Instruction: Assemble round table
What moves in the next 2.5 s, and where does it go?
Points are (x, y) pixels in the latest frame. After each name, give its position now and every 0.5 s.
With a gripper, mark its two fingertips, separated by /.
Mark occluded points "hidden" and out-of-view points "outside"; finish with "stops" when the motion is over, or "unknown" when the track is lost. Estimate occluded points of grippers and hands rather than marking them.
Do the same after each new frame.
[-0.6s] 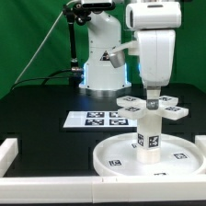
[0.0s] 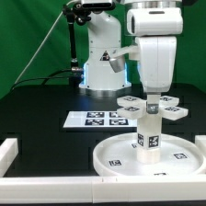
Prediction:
gripper: (154, 112)/(150, 103) (149, 111)/(147, 104) (143, 111)/(153, 105) (138, 110)/(157, 105) (135, 107)/(161, 105) (129, 104)/(166, 101)

